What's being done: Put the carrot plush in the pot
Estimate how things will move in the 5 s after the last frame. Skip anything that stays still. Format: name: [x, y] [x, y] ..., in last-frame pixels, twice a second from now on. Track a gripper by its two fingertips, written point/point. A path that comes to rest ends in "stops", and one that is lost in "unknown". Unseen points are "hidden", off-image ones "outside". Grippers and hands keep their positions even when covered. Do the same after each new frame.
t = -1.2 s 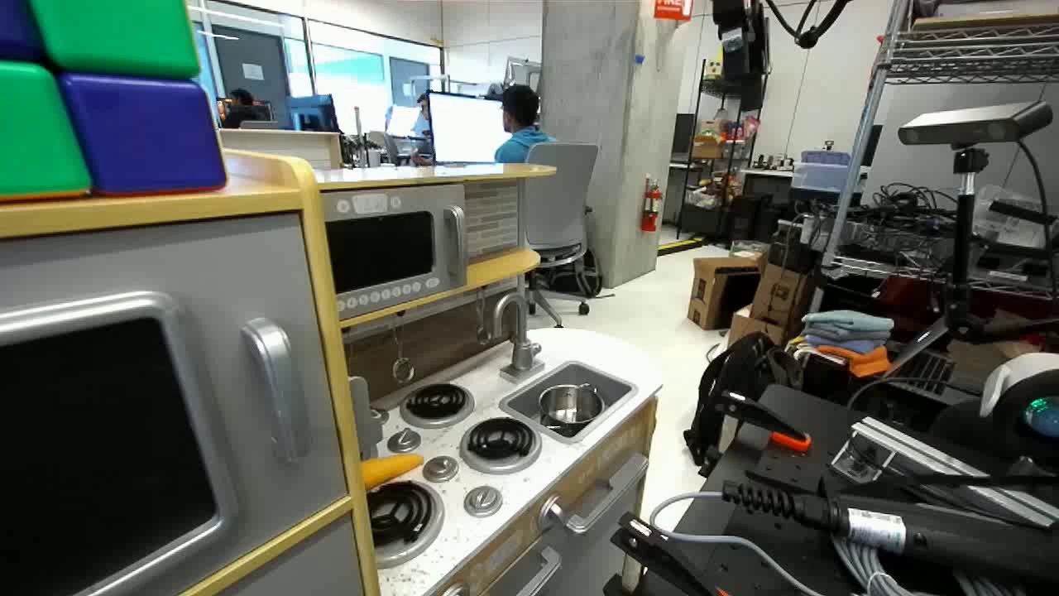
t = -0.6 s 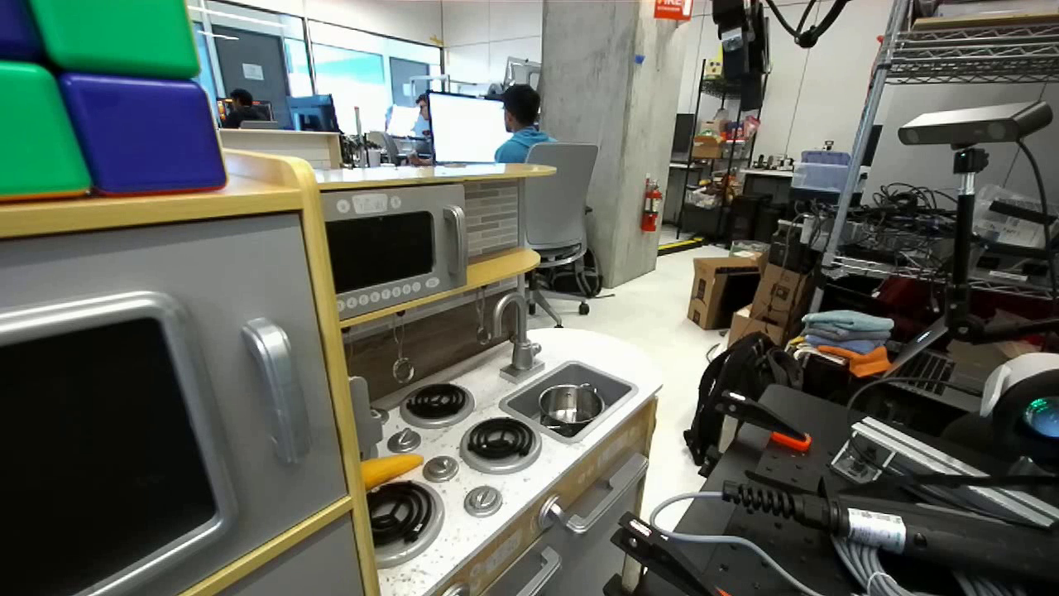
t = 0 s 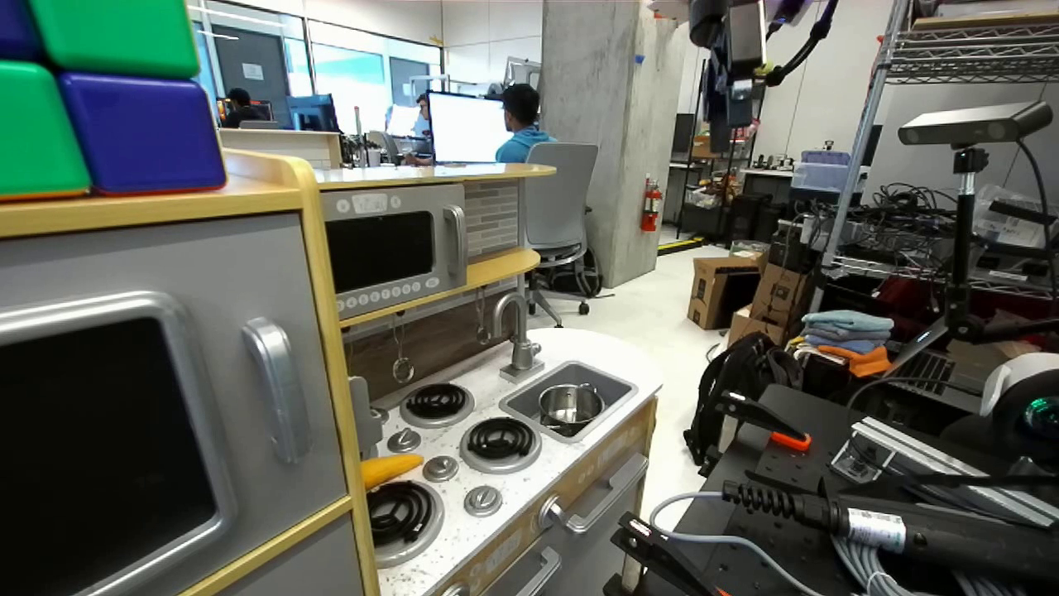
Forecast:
gripper: [723, 153]/[742, 131] [711, 201]/[753, 177] [663, 216]/[693, 213] [599, 276]/[612, 296] [554, 314]/[555, 344] [551, 310]/[550, 340] [513, 333]/[503, 371] [459, 381]/[445, 428] [447, 387]/[432, 434] [430, 405]/[432, 454] [417, 419]/[423, 469]

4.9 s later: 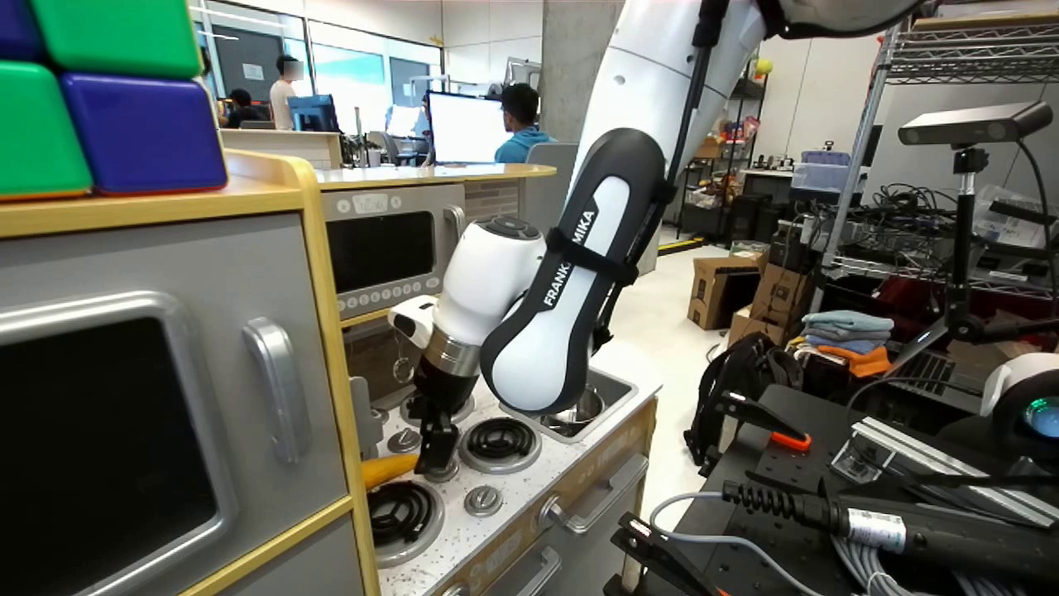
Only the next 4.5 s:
orange carrot plush: [381, 472] [379, 470] [377, 468] [375, 465] [374, 458] [383, 438] [447, 392] [537, 376] [555, 397] [568, 411]
gripper: [416, 419]/[423, 469] [413, 412]/[413, 463] [397, 425]/[386, 477] [394, 441]/[384, 471] [395, 452]/[393, 456] [395, 442]/[393, 445] [460, 393]/[458, 395] [590, 371]/[589, 373] [621, 377]/[614, 387] [609, 360]/[585, 385]

